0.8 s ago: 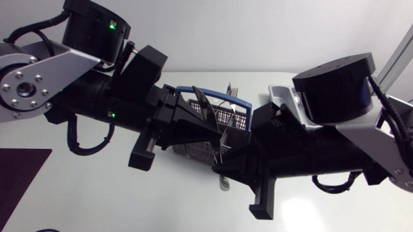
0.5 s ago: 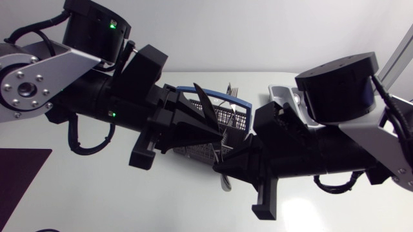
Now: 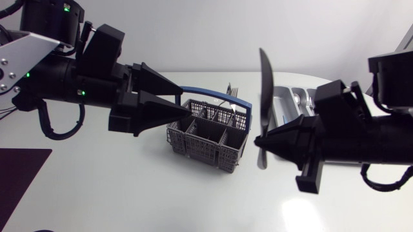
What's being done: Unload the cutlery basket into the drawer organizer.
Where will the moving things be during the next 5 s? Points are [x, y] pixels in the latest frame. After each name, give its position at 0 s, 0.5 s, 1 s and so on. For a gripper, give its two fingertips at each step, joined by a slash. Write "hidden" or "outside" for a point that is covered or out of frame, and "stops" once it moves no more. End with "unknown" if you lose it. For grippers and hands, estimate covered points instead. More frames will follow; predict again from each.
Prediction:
silver table knife: [265, 109] [296, 104] [328, 98] [351, 96] [343, 105] [339, 115] stops
grey cutlery basket with blue handle: [209, 132] [209, 132] [209, 132] [209, 132] [209, 132] [209, 132] [209, 132] [209, 132] [208, 133] [201, 137] [194, 142]
silver fork: [231, 111] [231, 111] [231, 111] [231, 111] [231, 111] [231, 111] [231, 111] [231, 111] [231, 112] [225, 122] [219, 135]
silver spoon: [220, 106] [220, 106] [220, 106] [220, 106] [220, 106] [220, 106] [220, 106] [220, 106] [220, 106] [216, 114] [211, 123]
robot's left gripper: [184, 91]/[192, 117] [165, 107]/[179, 132] [159, 110]/[174, 135] [155, 112]/[170, 138] [153, 115]/[169, 141] [152, 119]/[168, 144] [154, 120]/[170, 144] [162, 130]/[173, 147] [170, 139]/[174, 144] [164, 132]/[167, 136] [156, 126]/[159, 129]
robot's right gripper: [253, 144]/[254, 143] [314, 127]/[315, 127] [348, 105]/[349, 105] [345, 113]/[346, 113] [339, 117]/[340, 117] [337, 120]/[340, 120] [321, 111]/[331, 110] [275, 107]/[283, 105] [251, 118]/[253, 118] [238, 126]/[239, 126] [229, 138]/[230, 138]

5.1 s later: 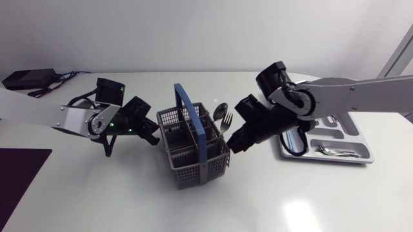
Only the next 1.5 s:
silver fork: [217, 138] [212, 158] stops
silver spoon: [210, 124] [210, 142] stops
robot's left gripper: [157, 124]/[161, 127] [160, 121]/[163, 124] [142, 136]/[145, 141] [152, 187]/[152, 191]
robot's right gripper: [225, 149]/[226, 148] [218, 169]/[219, 167] [247, 130]/[249, 130] [237, 116]/[238, 115]

